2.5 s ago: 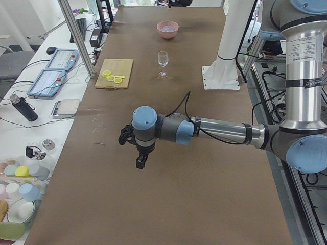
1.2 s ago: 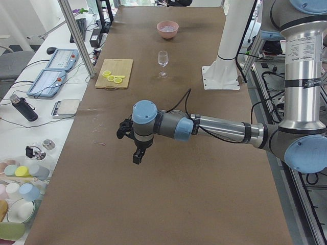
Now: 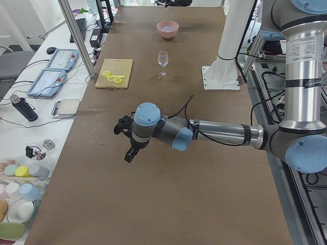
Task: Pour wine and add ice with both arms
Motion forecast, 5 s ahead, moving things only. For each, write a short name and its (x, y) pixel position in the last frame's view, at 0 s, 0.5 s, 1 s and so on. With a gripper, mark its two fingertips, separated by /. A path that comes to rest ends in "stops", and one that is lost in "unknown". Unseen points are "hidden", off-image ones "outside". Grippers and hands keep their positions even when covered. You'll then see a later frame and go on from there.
robot's left gripper: (130, 159)/(141, 145) (127, 158)/(139, 144) (121, 145)/(134, 133) (125, 132)/(135, 119) (128, 128)/(137, 116) (139, 124)/(147, 113) (144, 124)/(151, 113) (147, 124)/(154, 114) (146, 129)/(153, 119) (143, 129)/(148, 118) (142, 129)/(146, 118)

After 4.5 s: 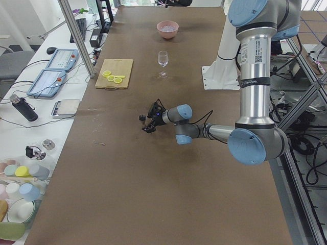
robot's left gripper: (143, 129)/(148, 118) (142, 129)/(146, 118) (140, 131)/(144, 120) (141, 131)/(145, 120) (143, 130)/(147, 119) (143, 128)/(146, 119) (142, 128)/(146, 118) (140, 127)/(144, 117) (140, 127)/(143, 118) (140, 126)/(142, 119) (140, 126)/(142, 121)

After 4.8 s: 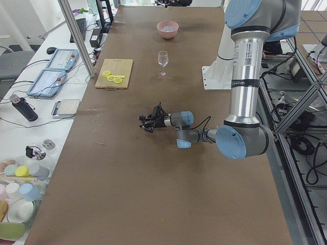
steel jigger: (143, 122) (143, 122) (142, 121) (143, 116) (144, 107) (145, 98) (147, 92) (149, 87) (153, 78) (157, 71) (158, 67)
robot's left gripper: (140, 126)/(142, 121) (140, 125)/(141, 122) (140, 125)/(141, 122) (139, 120)/(140, 118) (139, 109)/(141, 107) (142, 101)/(144, 98) (145, 97)/(147, 95) (147, 88)/(150, 87) (152, 79)/(155, 78) (156, 71)/(159, 70) (153, 67)/(156, 67)

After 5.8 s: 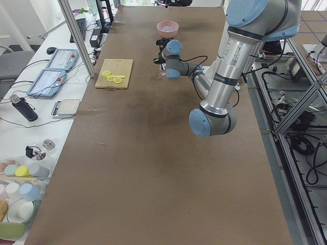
robot's left gripper: (158, 64)/(161, 63) (162, 63)/(164, 62) (164, 62)/(167, 61) (164, 60)/(167, 60) stops

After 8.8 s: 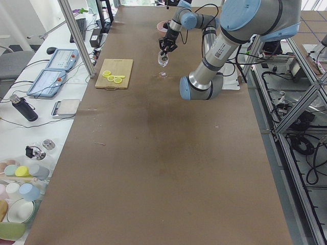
steel jigger: (164, 52) (164, 52) (165, 52) (165, 52) (162, 53) (159, 54) (154, 60) (150, 66) (148, 74) (148, 82) (144, 89)
robot's left gripper: (161, 56)/(164, 57) (162, 56)/(165, 57) (162, 54)/(165, 55) (162, 54)/(165, 55) (162, 53)/(165, 53) (156, 55)/(159, 56) (150, 59)/(153, 59) (146, 66)/(149, 66) (146, 74)/(148, 74) (146, 83)/(149, 82) (142, 91)/(144, 90)

